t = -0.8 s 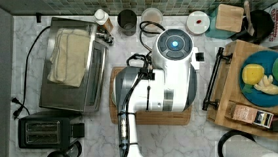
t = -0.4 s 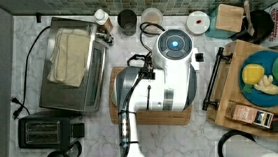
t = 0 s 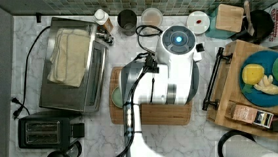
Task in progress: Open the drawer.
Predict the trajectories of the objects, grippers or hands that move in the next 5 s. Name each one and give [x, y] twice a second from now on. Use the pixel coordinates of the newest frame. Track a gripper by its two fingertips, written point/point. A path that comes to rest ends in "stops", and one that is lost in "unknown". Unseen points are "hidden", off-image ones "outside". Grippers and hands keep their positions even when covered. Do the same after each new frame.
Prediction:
gripper: [175, 75]/[155, 64] [187, 70]/[168, 63] [203, 68]/[184, 63] [212, 65]/[192, 61] [218, 62]/[197, 58] [227, 69]/[206, 64] [230, 72]/[210, 66] [221, 82]/[202, 75] [222, 80]/[204, 74] [218, 83]/[201, 75] [219, 81]/[202, 74]

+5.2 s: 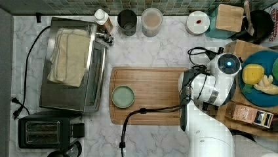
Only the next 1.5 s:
wooden drawer with black handle: [247, 89] [247, 89] [246, 88] [230, 84]
gripper: [217, 79]/[200, 72] [216, 78]/[199, 71] [215, 77]/[199, 69] [195, 71]/[179, 64]

